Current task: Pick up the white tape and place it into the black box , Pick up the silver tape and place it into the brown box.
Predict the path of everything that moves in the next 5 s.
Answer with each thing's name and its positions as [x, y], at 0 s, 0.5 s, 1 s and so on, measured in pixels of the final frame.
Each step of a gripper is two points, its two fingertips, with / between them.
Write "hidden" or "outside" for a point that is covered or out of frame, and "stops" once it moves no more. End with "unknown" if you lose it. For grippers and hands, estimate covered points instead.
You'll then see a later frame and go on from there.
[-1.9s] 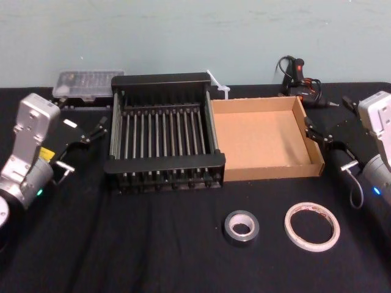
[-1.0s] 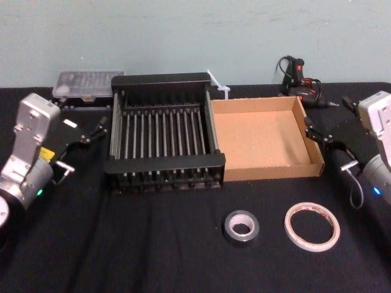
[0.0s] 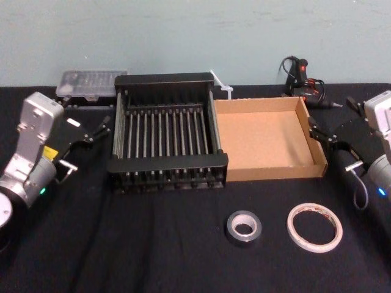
robot's right gripper: [313, 118]/[349, 101] [326, 125]/[363, 108] [327, 162]/[362, 144] [323, 191]/[356, 172] [318, 207]/[349, 190] [313, 216]/[343, 198] [312, 219]/[341, 202] [312, 219]/[342, 202] [312, 219]/[342, 202] [317, 216]/[336, 205] [325, 212]/[330, 209]

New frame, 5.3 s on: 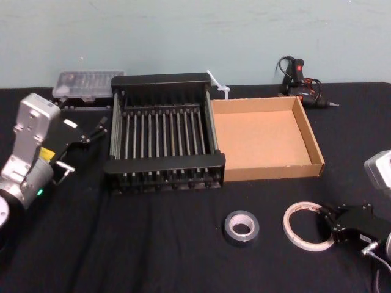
white tape roll: [310, 226] [310, 225] [312, 208] [304, 170] [278, 143] [249, 126] [222, 117] [202, 114] [192, 111] [192, 120] [190, 135]
robot's right gripper: [327, 212]/[330, 210] [327, 211]/[330, 209] [330, 194]/[333, 192] [323, 154]/[327, 152] [296, 127]/[299, 125] [263, 107]/[266, 105] [236, 98]/[240, 96] [215, 95]/[218, 92] [205, 93]/[208, 90] [206, 93]/[209, 90] [200, 97]/[212, 86]

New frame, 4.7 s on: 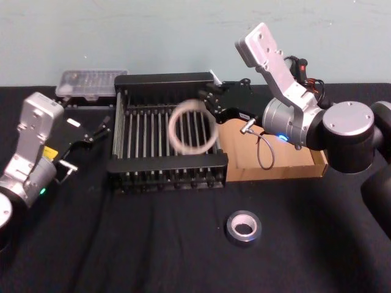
white tape roll: [192, 127] [188, 140] stops
robot's right gripper: [204, 94]/[210, 89] [197, 99]/[215, 83] [193, 103]/[220, 80] [202, 103]/[230, 79] [227, 126]/[254, 100] [245, 175]/[270, 148] [246, 206]/[269, 177] [248, 222]/[270, 193] [246, 225]/[268, 197] [244, 222]/[266, 196] [243, 222]/[265, 196]

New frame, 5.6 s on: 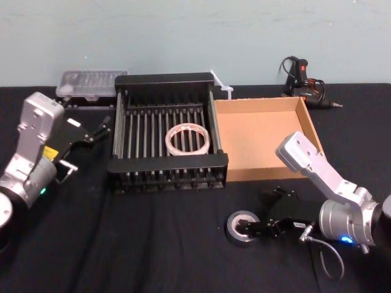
silver tape roll: [244, 228] [244, 228] [246, 225] [248, 224] [248, 217] [255, 190] [267, 157] [271, 140] [269, 142] [268, 154] [269, 153]
robot's right gripper: [243, 222]/[265, 196] [244, 221]/[264, 197] [249, 214]/[259, 203] [254, 211]/[257, 207] [253, 208]/[256, 204] [260, 181]/[264, 178] [281, 144]/[285, 142] [283, 130]/[288, 128] [282, 129]/[287, 127] [279, 130]/[288, 126] [271, 132]/[294, 123]

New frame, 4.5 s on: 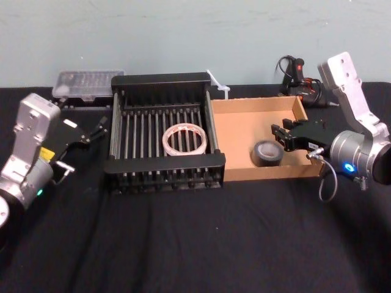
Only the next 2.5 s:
robot's right gripper: [279, 130]/[288, 126] [271, 132]/[294, 123] [269, 134]/[299, 121] [292, 113]/[328, 99] [306, 128]/[343, 113] [308, 129]/[345, 115]

